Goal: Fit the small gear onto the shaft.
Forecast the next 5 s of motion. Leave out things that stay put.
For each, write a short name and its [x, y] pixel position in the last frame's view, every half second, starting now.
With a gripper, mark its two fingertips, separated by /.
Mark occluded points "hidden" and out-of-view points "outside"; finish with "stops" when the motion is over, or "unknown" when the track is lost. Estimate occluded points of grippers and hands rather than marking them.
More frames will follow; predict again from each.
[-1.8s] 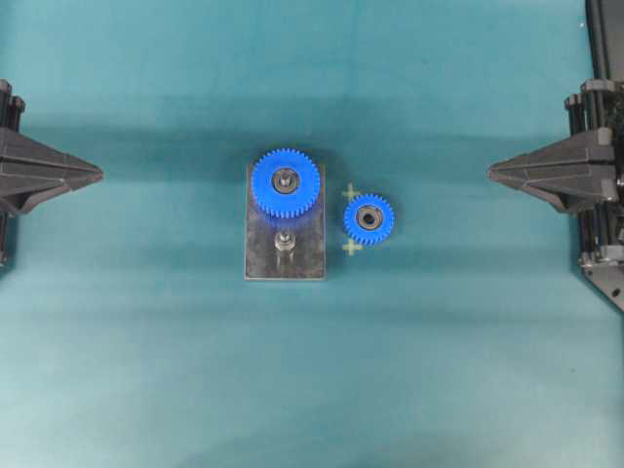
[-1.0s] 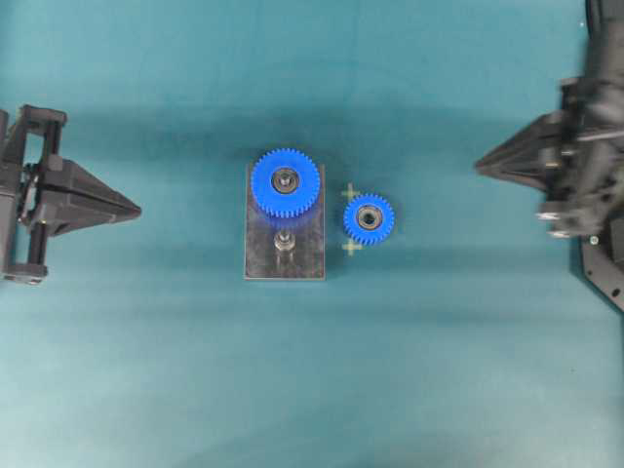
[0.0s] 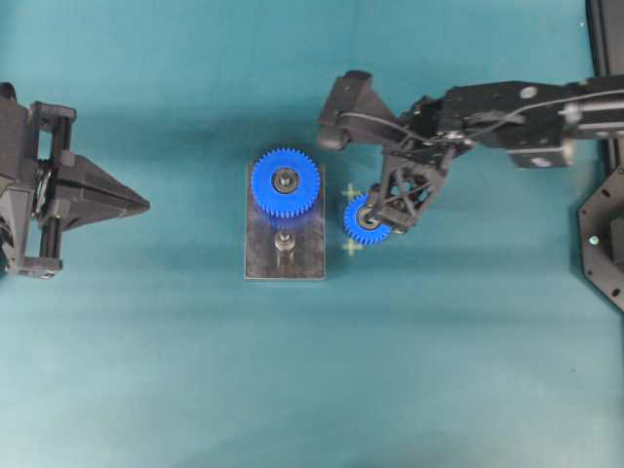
small blue gear: [369, 218] [369, 218] [369, 218] [359, 210] [333, 212] [287, 228] [285, 236] stops
robot's left gripper: [146, 205]/[146, 207] [146, 205]/[146, 207] [137, 195]/[136, 198] stops
robot's right gripper: [383, 215]/[402, 167] [373, 220]/[391, 174] [372, 222]/[388, 180] [375, 208]/[383, 188] [336, 205]/[345, 182] [291, 217]/[299, 194] [288, 230]/[295, 207] [287, 230]/[294, 207] [281, 237]/[292, 197] [278, 209]/[278, 209] [288, 213]/[288, 213]

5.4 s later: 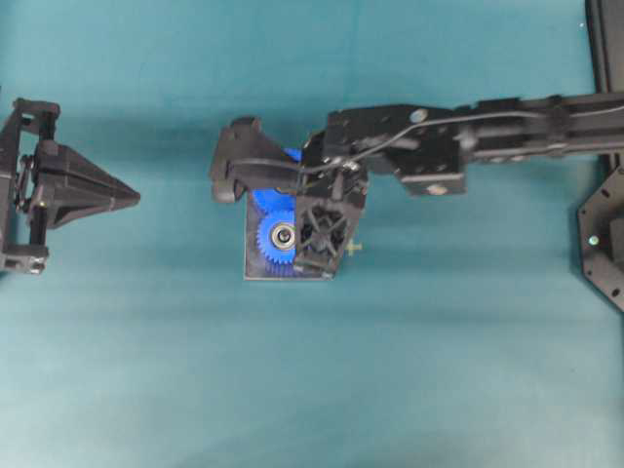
robot's left gripper: [134, 195]/[134, 197] [135, 195]/[135, 197] [135, 195]/[134, 197] [135, 195]/[135, 197] [135, 195]/[135, 197] [134, 198]/[133, 200] [129, 199]/[129, 201] [123, 200]/[122, 203] stops
robot's right gripper: [324, 230]/[324, 230] [278, 207]/[278, 207] [302, 211]/[302, 211] [307, 202]/[307, 202] [282, 203]/[282, 203] [311, 219]/[311, 219] [298, 212]/[298, 212] [272, 214]/[272, 214] [325, 235]/[325, 235] [330, 241]/[330, 241] [348, 217]/[348, 217]

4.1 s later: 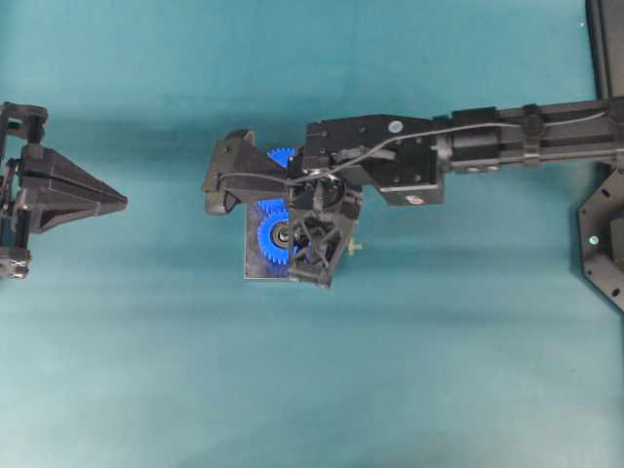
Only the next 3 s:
robot's right gripper: [330, 242]/[330, 242] [326, 232]/[326, 232] [351, 218]/[351, 218] [359, 211]/[359, 211] [365, 219]/[365, 219] stops

